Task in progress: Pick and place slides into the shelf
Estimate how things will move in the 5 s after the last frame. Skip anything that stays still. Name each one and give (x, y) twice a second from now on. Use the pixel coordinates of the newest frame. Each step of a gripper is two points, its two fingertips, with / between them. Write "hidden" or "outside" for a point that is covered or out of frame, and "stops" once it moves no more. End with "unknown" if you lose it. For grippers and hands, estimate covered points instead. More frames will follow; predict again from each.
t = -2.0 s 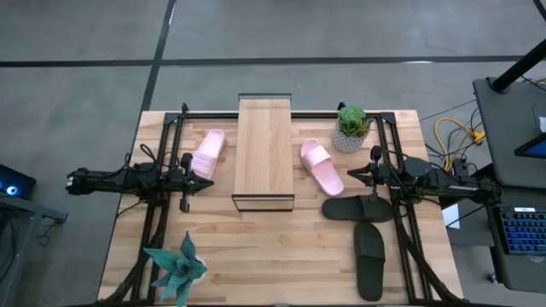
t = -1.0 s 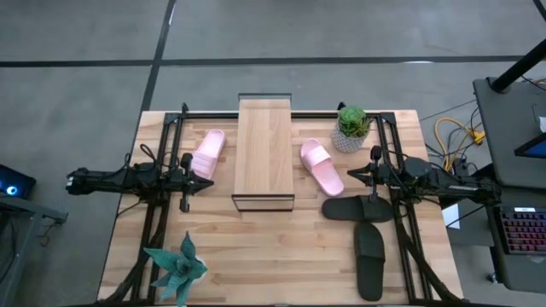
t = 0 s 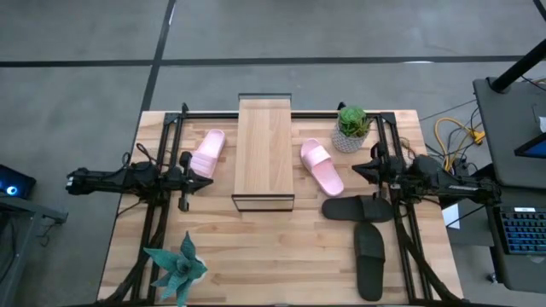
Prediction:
robot's left gripper: (213, 182)/(213, 182) (210, 173)/(210, 174) (216, 168)/(216, 180) (216, 168)/(217, 181) (219, 171)/(220, 183) stops
robot's right gripper: (352, 167)/(352, 167) (359, 161)/(359, 161) (339, 165)/(339, 157) (326, 161)/(327, 148) (320, 163)/(321, 153) (322, 164)/(322, 156) (317, 162)/(317, 157) (319, 157)/(319, 153) (321, 151)/(321, 151) (325, 142)/(325, 142) (321, 147)/(321, 147)

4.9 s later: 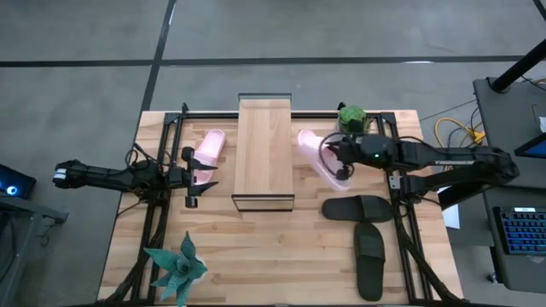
pink slide sandal: (322, 159) (311, 168) (296, 172) (280, 173) (270, 174) (268, 178) (265, 178) (263, 178) stops
robot's right gripper: (323, 145)/(323, 145) (308, 155)/(308, 155) (291, 162)/(291, 162) (267, 162)/(267, 162) (261, 166)/(261, 166) (258, 168)/(258, 168) (257, 172)/(257, 172) (254, 170)/(254, 170) (255, 173)/(254, 172) stops

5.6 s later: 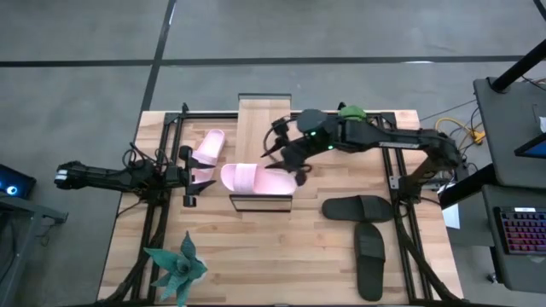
robot's left gripper: (218, 169)/(219, 182) (211, 150)/(216, 160) (200, 149)/(205, 158) (203, 158)/(208, 167) (188, 141)/(194, 150) (192, 135)/(197, 144) (195, 139)/(198, 146) (200, 146)/(202, 152) (202, 148)/(203, 154) (205, 152)/(205, 158) (202, 158)/(202, 163)
robot's right gripper: (266, 166)/(262, 158) (286, 165)/(284, 156) (290, 168)/(287, 160) (290, 169)/(288, 161) (290, 168)/(288, 160) (290, 168)/(288, 160) (291, 168)/(288, 161) (291, 169)/(289, 162) stops

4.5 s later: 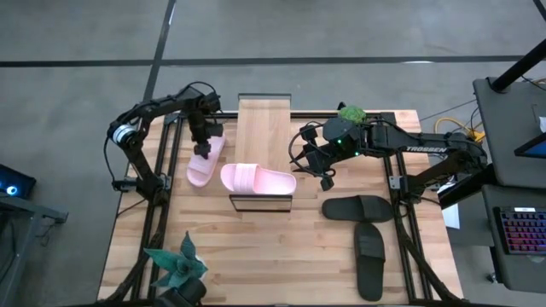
pink slide sandal: (206, 158) (203, 161) (202, 164) (193, 144) (186, 123) (190, 95) (209, 88) (226, 84) (240, 85) (255, 90) (263, 91)
robot's left gripper: (205, 152)/(205, 158) (202, 158)/(202, 163) (201, 163)/(201, 164) (193, 150)/(193, 150) (185, 125)/(185, 125) (192, 98)/(192, 98) (208, 90)/(208, 90) (222, 92)/(222, 92) (236, 97)/(236, 97) (252, 99)/(252, 99) (256, 102)/(256, 102)
robot's right gripper: (292, 170)/(290, 164) (294, 171)/(291, 165) (295, 172)/(292, 166) (294, 171)/(292, 166) (294, 171)/(292, 166) (286, 165)/(285, 159) (278, 127)/(279, 122) (278, 124)/(281, 111) (279, 118)/(285, 100) (280, 114)/(286, 97) (281, 108)/(288, 93)

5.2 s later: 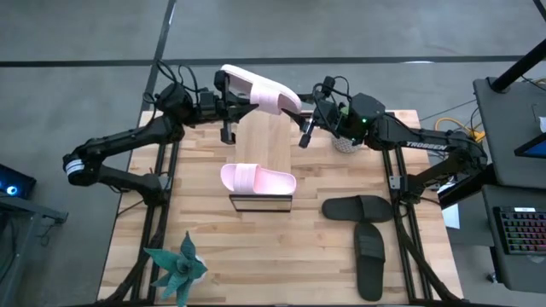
pink slide sandal: (262, 90) (263, 89) (268, 93) (278, 106) (283, 115) (283, 117) (281, 117) (280, 116) (279, 116) stops
robot's left gripper: (256, 103)/(256, 103) (256, 103)/(256, 104) (255, 102)/(256, 112) (239, 101)/(240, 119) (241, 104)/(242, 121) (253, 107)/(254, 123) (258, 108)/(260, 124) (268, 109)/(269, 124) (271, 114)/(271, 118) (269, 113)/(269, 116) (265, 107)/(265, 109)
robot's right gripper: (282, 106)/(287, 95) (285, 100)/(285, 99) (291, 101)/(291, 100) (304, 106)/(304, 105) (308, 109)/(308, 107) (301, 109)/(301, 108) (300, 108)/(300, 107) (299, 108)/(299, 107) (299, 108)/(299, 107) (298, 111)/(300, 105) (310, 101)/(313, 89)

